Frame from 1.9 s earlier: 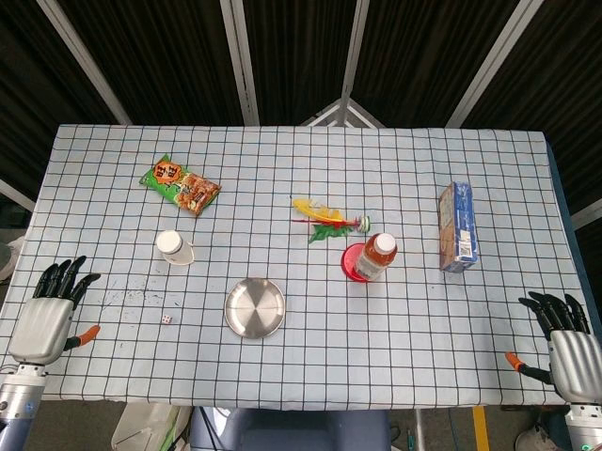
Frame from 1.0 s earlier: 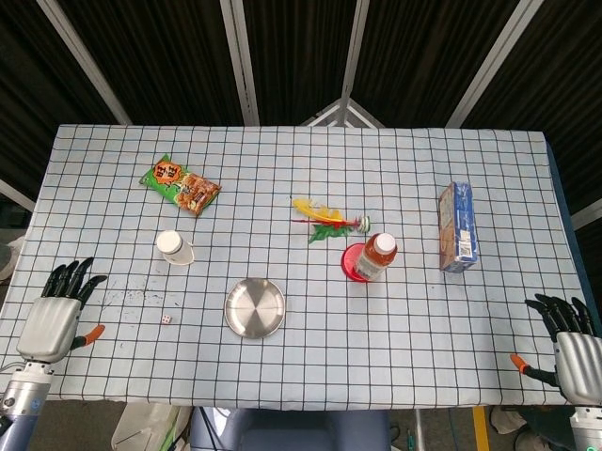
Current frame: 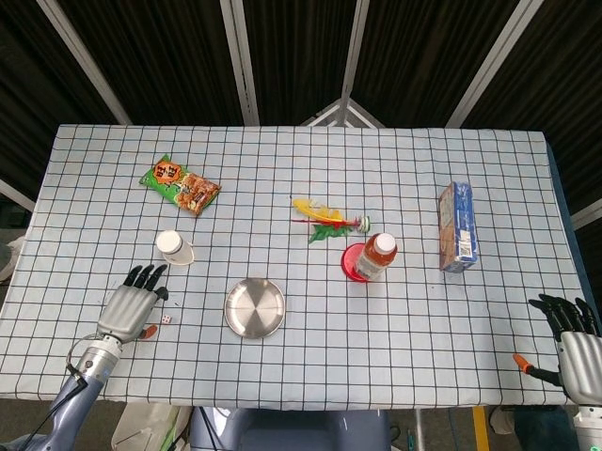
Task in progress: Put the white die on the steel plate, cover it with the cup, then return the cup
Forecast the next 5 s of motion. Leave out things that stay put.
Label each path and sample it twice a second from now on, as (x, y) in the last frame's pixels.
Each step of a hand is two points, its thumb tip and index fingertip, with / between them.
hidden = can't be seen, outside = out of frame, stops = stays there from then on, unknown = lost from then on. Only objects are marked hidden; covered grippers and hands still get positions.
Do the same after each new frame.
small white die: (167, 319) (167, 319) (167, 319) (165, 321) (165, 322) (188, 317) (227, 309) (251, 305) stops
left robot hand: (155, 327)/(166, 299) (163, 332)/(171, 308) (165, 331)/(171, 313) (164, 329)/(167, 317) (166, 328)/(168, 317) (188, 323)/(192, 313) (225, 314)/(230, 304) (244, 313)/(258, 286) (225, 305)/(249, 249) (186, 273)/(199, 214) (176, 266)/(185, 209)

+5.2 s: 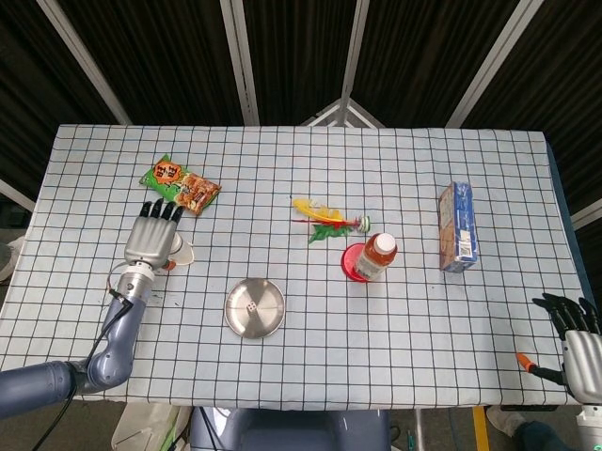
white paper cup: (175, 248) (175, 248) (176, 248) (178, 248) (184, 247) (208, 251) (250, 291) (255, 302) (254, 300) (256, 297) (252, 293)
left robot hand: (174, 264)/(182, 209) (170, 265)/(177, 218) (169, 260)/(175, 222) (174, 257)/(180, 224) (180, 256)/(185, 225) (199, 259)/(209, 228) (242, 299)/(260, 268) (251, 311)/(268, 281) (248, 309)/(268, 279) (248, 305)/(272, 276) (246, 304)/(271, 277)
right robot hand: (517, 354)/(532, 301) (516, 355)/(531, 302) (516, 355)/(530, 302) (518, 355)/(534, 302) (519, 354)/(534, 301) (518, 354)/(533, 301) (522, 353)/(540, 300) (527, 352)/(547, 299) stops

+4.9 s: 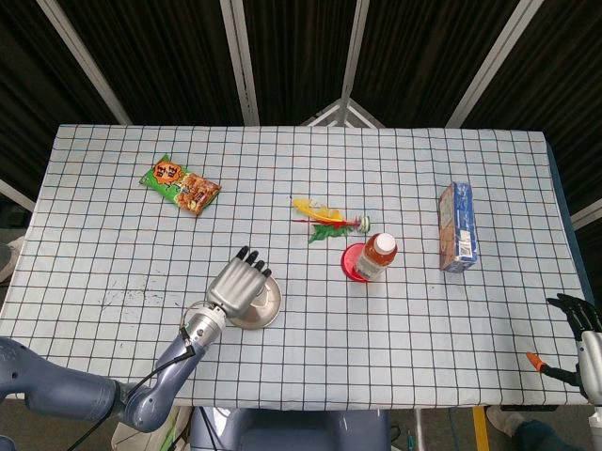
left robot hand: (245, 301)/(270, 272) (250, 317)/(277, 293) (247, 324)/(270, 296) (243, 317)/(268, 284) (231, 311)/(257, 274) (228, 308)/(250, 273) (232, 307)/(253, 275) (232, 305)/(251, 275) (234, 304)/(253, 275) (236, 306)/(255, 277) (240, 308)/(258, 281)

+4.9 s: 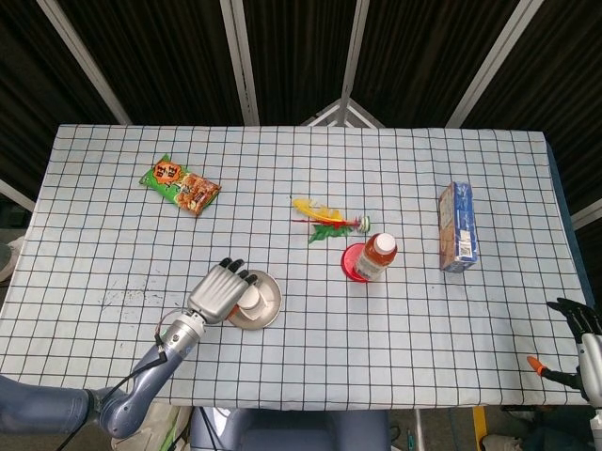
white paper cup: (250, 302) (258, 309) (252, 308) (253, 294) (264, 303) (265, 321) stops
round steel plate: (251, 300) (254, 304) (255, 307) (256, 297) (265, 303) (268, 316) stops
left robot hand: (238, 306)/(257, 279) (246, 315)/(263, 288) (239, 312)/(257, 284) (240, 299)/(260, 272) (252, 308)/(271, 281) (250, 324)/(268, 297) (236, 304)/(257, 279) (243, 308)/(267, 277) (243, 316)/(267, 286) (247, 325)/(271, 297) (251, 328)/(274, 303)

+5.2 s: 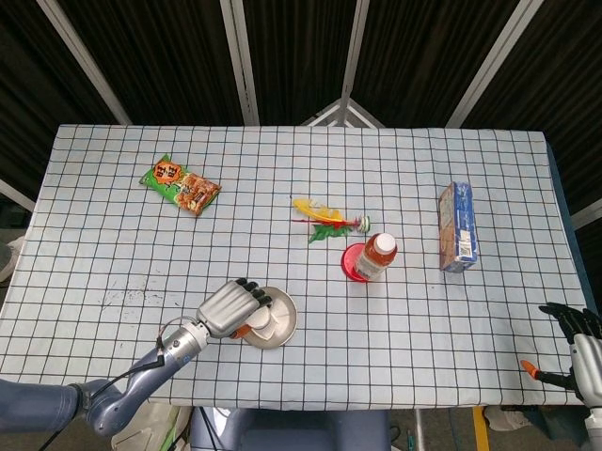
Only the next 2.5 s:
white paper cup: (261, 320) (261, 303) (194, 256) (184, 247) stops
left robot hand: (249, 327)/(270, 302) (248, 310)/(270, 286) (184, 266)/(196, 237) (177, 256)/(185, 228) (177, 265)/(187, 229) (157, 288)/(167, 228)
right robot hand: (522, 361)/(539, 307) (520, 362)/(537, 307) (520, 362)/(536, 307) (515, 359)/(530, 306) (514, 359)/(528, 305) (512, 360)/(525, 306)

